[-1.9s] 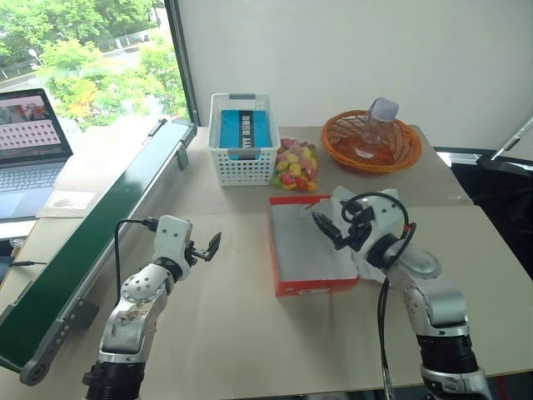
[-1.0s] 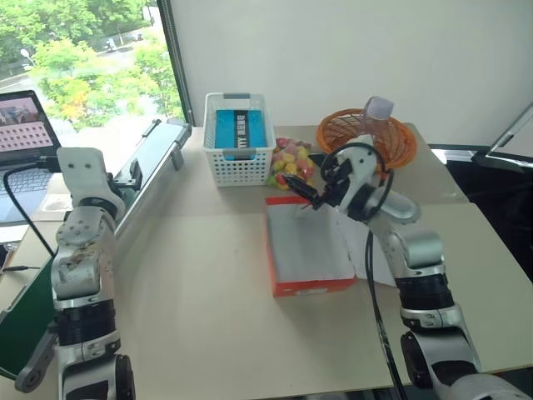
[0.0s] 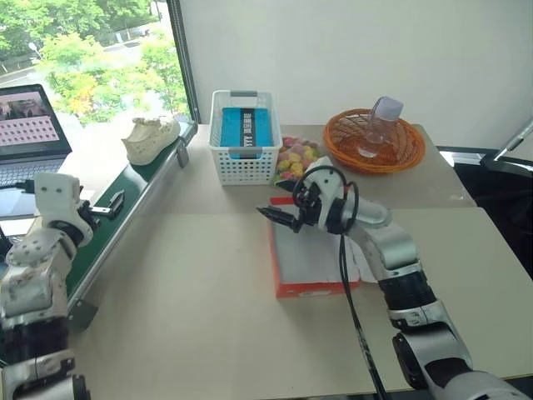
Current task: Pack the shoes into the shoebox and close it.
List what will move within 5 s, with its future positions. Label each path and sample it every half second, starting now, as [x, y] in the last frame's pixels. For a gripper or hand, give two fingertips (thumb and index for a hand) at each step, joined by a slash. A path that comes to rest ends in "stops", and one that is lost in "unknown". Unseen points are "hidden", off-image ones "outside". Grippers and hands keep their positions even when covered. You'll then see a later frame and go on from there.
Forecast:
cream perforated shoe: [151, 140] [128, 165] [134, 168] [176, 114] [297, 103] [340, 118] [347, 129] [332, 173] [330, 204] [328, 235] [327, 242]
left gripper: [80, 188]/[123, 191] [92, 178]/[129, 186] [119, 182]/[141, 194] [156, 133]/[178, 145] [270, 129]/[290, 142] [310, 143]/[328, 156] [272, 168]/[292, 188] [250, 191]/[270, 217] [248, 193]/[269, 220] [247, 196]/[268, 224] [239, 194]/[261, 219]
right gripper: [256, 208]/[275, 183] [276, 202]/[297, 178] [282, 199]/[304, 175] [287, 190]/[311, 170] [330, 120]/[353, 118] [351, 103]/[368, 103] [356, 109]/[368, 105] [333, 154]/[344, 147] [326, 185]/[336, 175] [319, 215]/[329, 203] [316, 200]/[329, 190]

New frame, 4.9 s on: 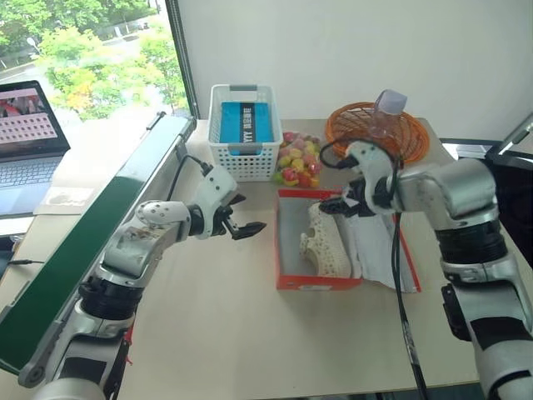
cream perforated shoe: hidden hidden hidden hidden [27, 88] [104, 116] [141, 149] [125, 174] [109, 202] [112, 209] [217, 126]
left gripper: [247, 198]/[267, 224] [207, 181]/[236, 198] [150, 200]/[185, 211] [107, 215]/[148, 221] [107, 225]/[148, 230] [122, 219]/[162, 225] [95, 202]/[136, 206] [73, 193]/[110, 196] [92, 197]/[116, 199] [107, 193]/[126, 196] [212, 109]/[229, 114]
right gripper: [319, 207]/[328, 200] [306, 171]/[334, 152] [287, 207]/[303, 180] [287, 225]/[301, 197] [308, 225]/[331, 206] [292, 224]/[316, 206] [260, 219]/[283, 198] [247, 218]/[269, 197] [251, 216]/[274, 196] [254, 214]/[278, 194] [261, 140]/[287, 137]
human hand: outside outside outside outside [25, 67]/[60, 73] [82, 81]/[103, 80] outside outside outside outside outside

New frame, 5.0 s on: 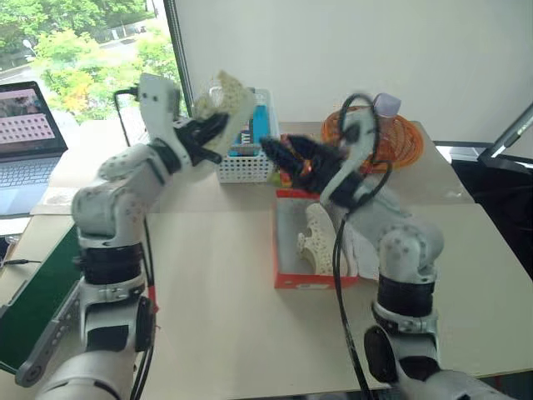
cream perforated shoe: [327, 242] [327, 242] [327, 242] [327, 242] [328, 242] [329, 242] [331, 242] [338, 247] [343, 253] [345, 254] [347, 252]
cream perforated shoe: [217, 126] [256, 126] [289, 124] [299, 125] [309, 138] [309, 180] [309, 223] [314, 244] [317, 255] [314, 260] [310, 257]
red shoebox with hinged lid: [341, 240] [341, 240] [341, 240] [341, 240] [341, 240] [341, 240] [341, 240] [348, 244] [350, 249] stops
left gripper: [212, 109]/[229, 114] [259, 105]/[274, 112] [291, 101]/[306, 108] [288, 97]/[312, 106] [262, 98]/[297, 115] [246, 122]/[278, 140] [230, 145]/[259, 164] [229, 156]/[258, 175] [233, 159]/[263, 179] [239, 153]/[268, 175] [249, 159]/[273, 185]
right gripper: [261, 140]/[287, 137] [293, 102]/[308, 109] [313, 86]/[323, 93] [314, 97]/[326, 98] [323, 110]/[334, 110] [314, 155]/[324, 152] [304, 200]/[313, 195] [303, 226]/[311, 218] [304, 238]/[311, 230] [299, 244]/[307, 237] [306, 207]/[313, 201]

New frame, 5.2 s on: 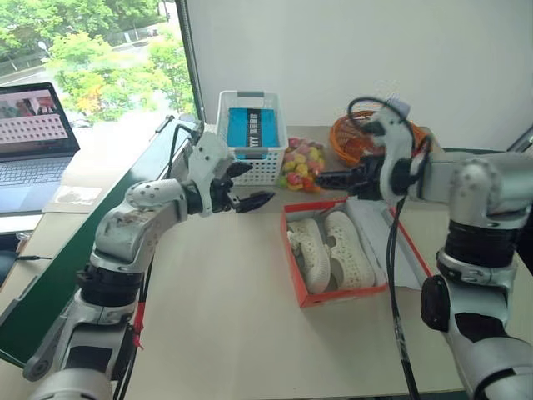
red shoebox with hinged lid: [351, 248] [351, 248] [351, 248] [358, 240] [365, 231] [367, 218] [330, 246] stops
left gripper: [253, 166]/[276, 193] [272, 196]/[282, 228] [275, 200]/[281, 233] [265, 195]/[273, 228] [256, 190]/[265, 223] [247, 186]/[258, 219] [229, 194]/[242, 225] [224, 199]/[240, 230] [233, 199]/[250, 230] [246, 194]/[264, 225] [215, 216]/[240, 236]
right gripper: [315, 181]/[320, 175] [389, 226]/[400, 218] [396, 319]/[408, 317] [415, 283]/[427, 281] [435, 246]/[446, 244] [448, 202]/[459, 200] [351, 173]/[357, 171] [292, 223]/[298, 220] [297, 227]/[307, 220] [336, 190]/[363, 172] [391, 224]/[427, 222]

